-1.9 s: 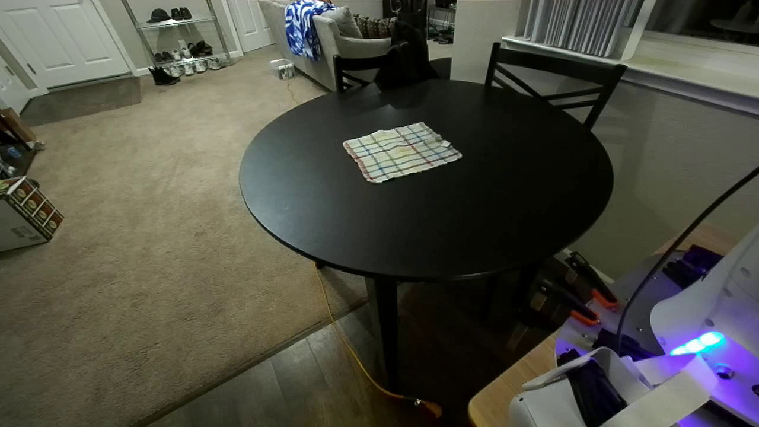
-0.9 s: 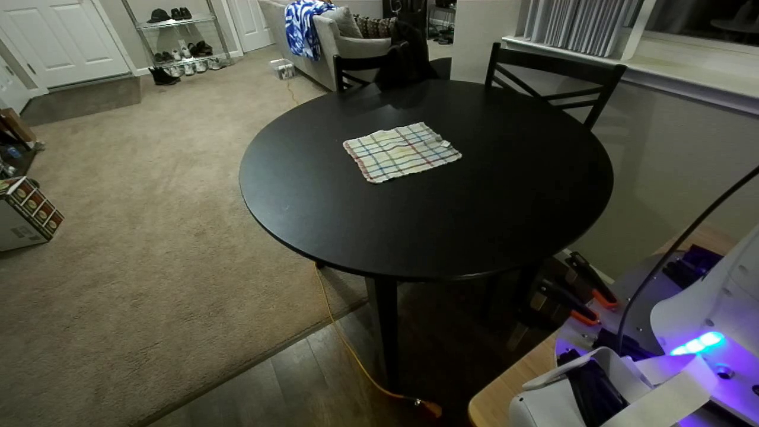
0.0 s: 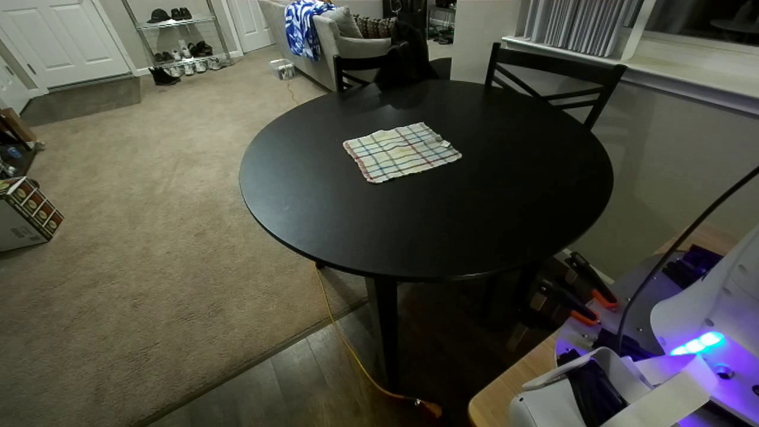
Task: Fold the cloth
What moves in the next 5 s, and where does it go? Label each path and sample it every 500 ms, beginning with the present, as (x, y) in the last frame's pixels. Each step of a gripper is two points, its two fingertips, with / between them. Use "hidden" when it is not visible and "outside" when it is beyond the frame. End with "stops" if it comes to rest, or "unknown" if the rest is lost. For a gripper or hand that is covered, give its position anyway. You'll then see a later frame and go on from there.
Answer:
gripper: outside (545, 3)/(507, 17) outside/(493, 14) (509, 17)/(477, 32) (506, 46)/(475, 61) (507, 46)/(477, 61) (507, 46)/(477, 61) (507, 46)/(477, 61) (502, 52)/(471, 67) (478, 71)/(448, 84) (463, 79)/(434, 88)

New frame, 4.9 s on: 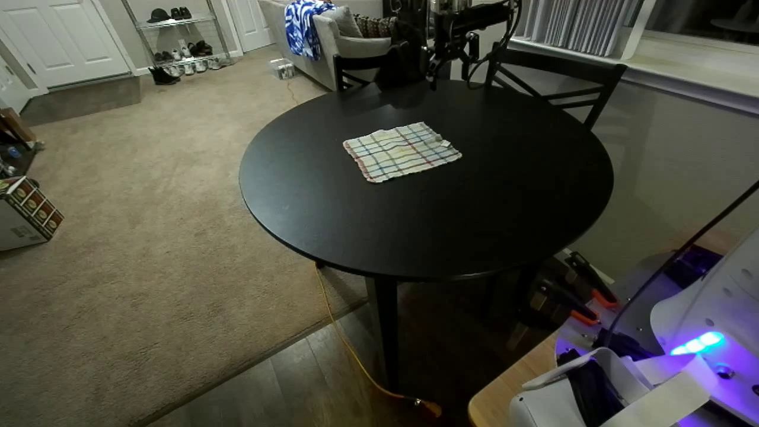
gripper: (464, 80)/(435, 90) (469, 78)/(443, 83) (460, 90)/(434, 91) (459, 97)/(433, 95) (456, 106)/(433, 102) (450, 108)/(427, 101) (449, 108)/(426, 100) (446, 112)/(424, 104) (440, 125)/(420, 114) stops

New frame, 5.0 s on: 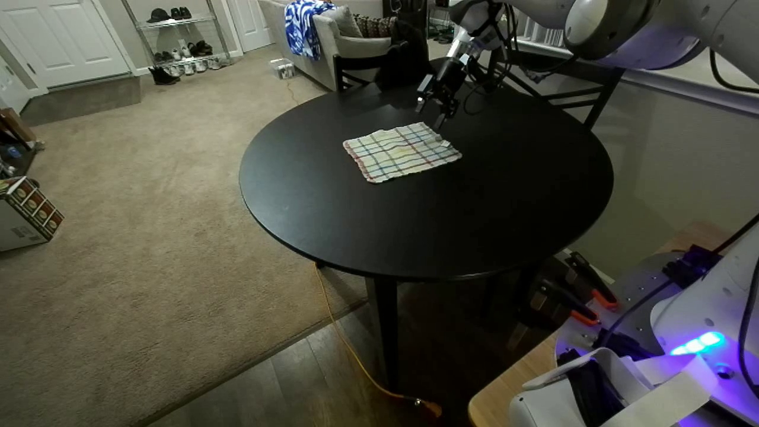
gripper: (437, 128)/(419, 115) (443, 127)/(425, 114) (444, 134)/(426, 120) (443, 137)/(425, 123) (437, 141)/(420, 126) (434, 140)/(417, 126) (428, 136)/(416, 127) (422, 133)/(419, 131) (420, 127)/(420, 127) (422, 120)/(421, 120) (425, 118)/(425, 118)

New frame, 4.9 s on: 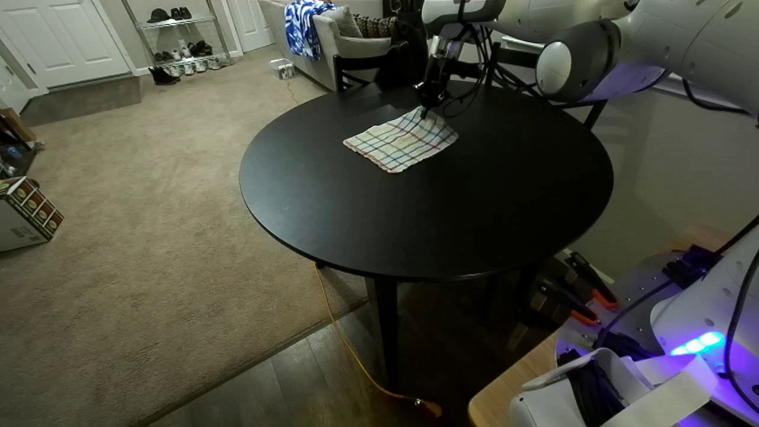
gripper: (425, 119)/(424, 119) (417, 117)/(416, 117) (413, 116)/(413, 116) (410, 119)/(410, 119) (405, 124)/(405, 124) (409, 122)/(409, 122) (416, 119)/(415, 119) (426, 120)/(426, 121) (429, 121)/(428, 122) (429, 121)/(428, 122) (422, 121)/(421, 121)

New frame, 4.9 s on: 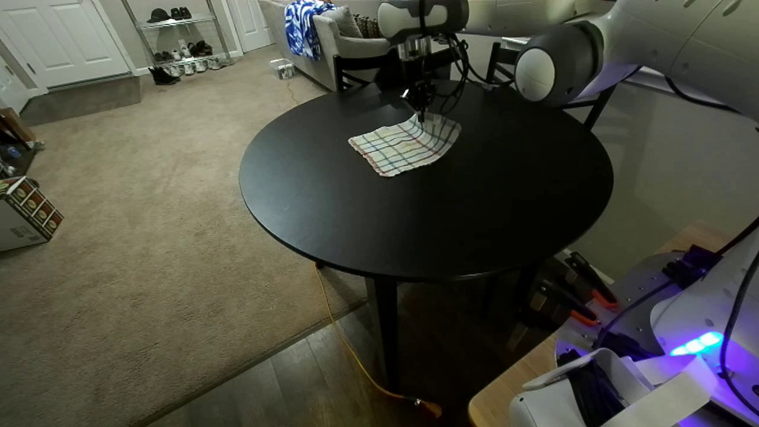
plaid cloth: (404, 145) (398, 146) (392, 150) stops
gripper: (423, 121)/(423, 121) (406, 124)/(405, 124) (390, 133)/(390, 133) (384, 142)/(384, 142) (378, 145)/(377, 145) (376, 144)/(376, 144) (376, 143)/(376, 144) (379, 142)/(378, 143) (378, 143)/(377, 143) (380, 140)/(371, 147) (381, 136)/(363, 149)

